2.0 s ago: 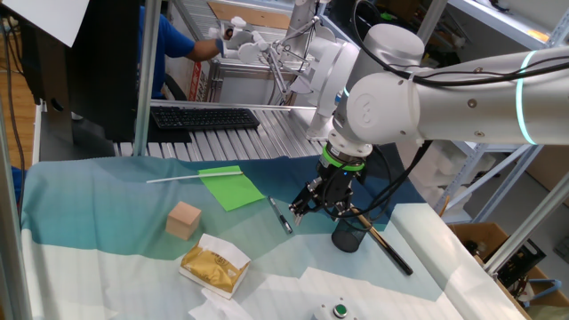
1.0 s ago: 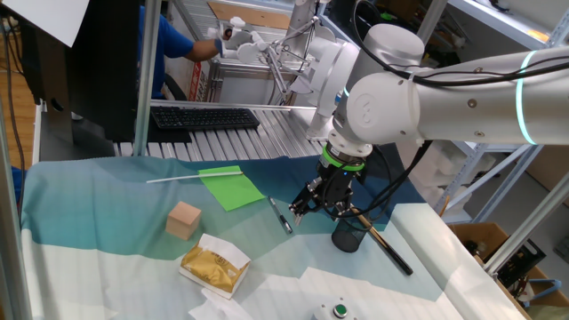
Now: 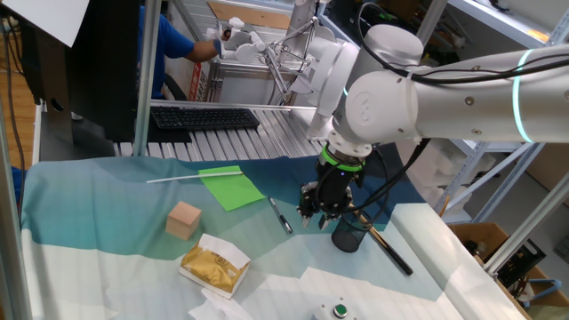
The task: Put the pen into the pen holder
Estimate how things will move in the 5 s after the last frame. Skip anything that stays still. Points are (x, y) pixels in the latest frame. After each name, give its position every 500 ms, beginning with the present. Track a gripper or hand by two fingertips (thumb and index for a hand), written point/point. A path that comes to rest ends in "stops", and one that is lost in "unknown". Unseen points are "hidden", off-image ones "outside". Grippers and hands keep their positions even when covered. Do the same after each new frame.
gripper: (302, 227)/(320, 228) (310, 228)/(311, 228) (311, 229)/(311, 229) (311, 229)/(311, 229) (308, 231)/(308, 231) (302, 227)/(302, 227) (298, 219)/(298, 219) stops

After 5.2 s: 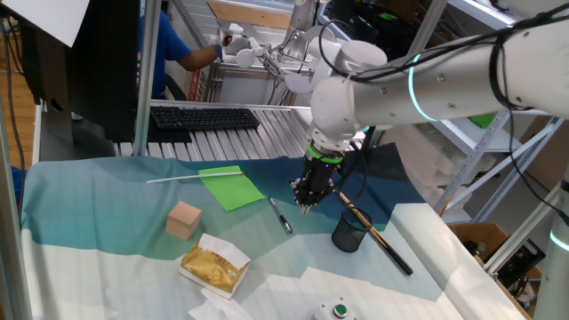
operator's gloved hand: (229, 39)/(238, 42) (233, 26)/(244, 29) (240, 17)/(250, 21) (241, 15)/(252, 20) (242, 15)/(252, 20) (242, 15)/(253, 19) (243, 14)/(253, 19) (239, 16)/(250, 20) (237, 19)/(248, 23) (237, 21)/(248, 26) (236, 25)/(246, 29)
gripper: (301, 215)/(301, 215) (302, 215)/(302, 215) (302, 215)/(302, 215) (301, 215)/(301, 215) (301, 214)/(301, 214) (303, 208)/(303, 208) (300, 203)/(300, 203) (292, 202)/(292, 202) (291, 210)/(292, 210) (283, 214)/(295, 214) (282, 221)/(295, 221)

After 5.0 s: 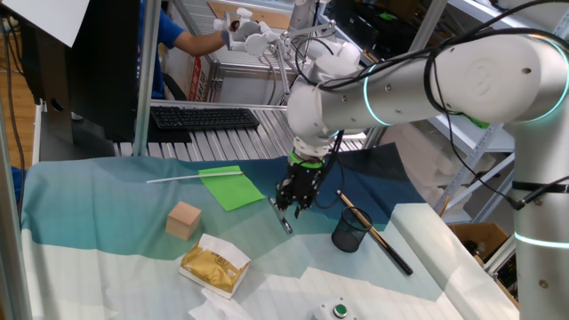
black and silver pen: (281, 216) (281, 216) (281, 216) (281, 216) (280, 215) (281, 215) (283, 215) (286, 208) (292, 202) (299, 196) (305, 190)
operator's gloved hand: (236, 25)/(246, 29) (236, 27)/(247, 31) (236, 30)/(247, 34) (236, 31)/(247, 35) (236, 31)/(247, 35) (235, 32)/(246, 36) (235, 33)/(245, 36) (237, 27)/(248, 31) (239, 19)/(250, 24) (241, 13)/(252, 17) (242, 10)/(254, 14)
gripper: (282, 220)/(294, 220) (284, 223)/(296, 222) (284, 226)/(295, 225) (287, 228)/(293, 227) (286, 228)/(292, 228) (285, 229)/(291, 228) (285, 230)/(290, 230) (289, 223)/(292, 223) (291, 218)/(294, 218) (302, 204)/(305, 205) (306, 201)/(309, 202)

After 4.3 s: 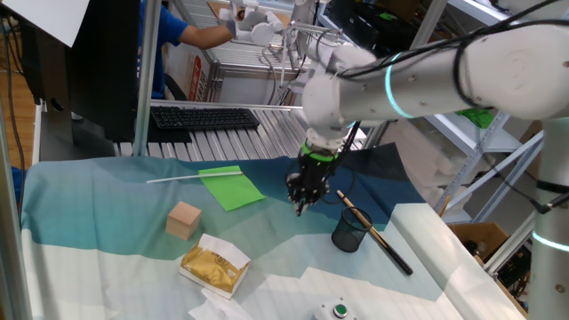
black and silver pen: (296, 198) (302, 193) (309, 187) (311, 187) (312, 187) (312, 187) (313, 187) (322, 181) (329, 181) (334, 189) (340, 196)
operator's gloved hand: (241, 14)/(252, 19) (242, 11)/(253, 15) (243, 8)/(255, 12) (242, 5)/(253, 10) (221, 6)/(233, 9) (208, 13)/(220, 12) (205, 16)/(217, 15) (212, 5)/(224, 9) (215, 10)/(228, 13) (220, 18)/(233, 21) (223, 23)/(236, 25)
gripper: (294, 214)/(298, 214) (304, 201)/(307, 202) (306, 200)/(309, 201) (305, 199)/(309, 200) (305, 199)/(308, 200) (305, 198)/(308, 200) (305, 199)/(308, 200) (311, 192)/(314, 194) (321, 189)/(325, 191) (326, 200)/(329, 202) (332, 203)/(335, 205)

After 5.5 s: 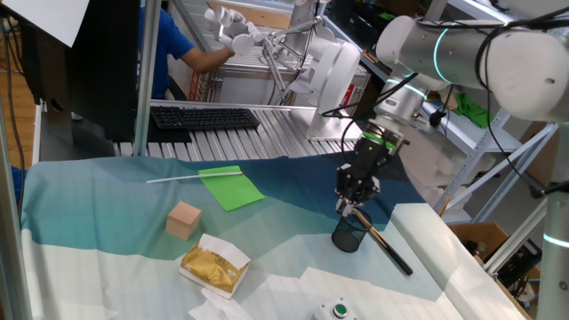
black and silver pen: (347, 206) (350, 207) (352, 207) (349, 229) (349, 258) (360, 268) stops
operator's gloved hand: (226, 26)/(238, 28) (228, 26)/(240, 27) (229, 29)/(242, 29) (229, 30)/(242, 30) (229, 30)/(241, 30) (227, 31)/(239, 31) (228, 33)/(240, 33) (229, 37)/(242, 37) (231, 41)/(244, 41) (231, 45)/(243, 45) (231, 49)/(243, 49)
gripper: (339, 215)/(342, 216) (343, 214)/(346, 216) (344, 214)/(348, 216) (344, 222)/(349, 225) (341, 214)/(358, 222) (336, 213)/(363, 226) (341, 217)/(362, 227) (347, 228)/(367, 239) (350, 232)/(369, 243) (352, 236)/(366, 244) (349, 241)/(362, 248)

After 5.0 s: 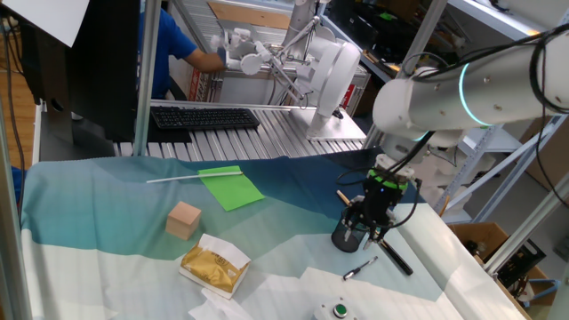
operator's gloved hand: (231, 49)/(243, 49) (232, 53)/(243, 54) (232, 57)/(244, 59) stops
gripper: (349, 241)/(362, 248) (345, 249)/(358, 257) (344, 256)/(356, 264) (343, 258)/(356, 266) (344, 262)/(355, 271) (344, 266)/(355, 275) (344, 268)/(356, 277) (345, 269)/(356, 278) (347, 272)/(353, 277) stops

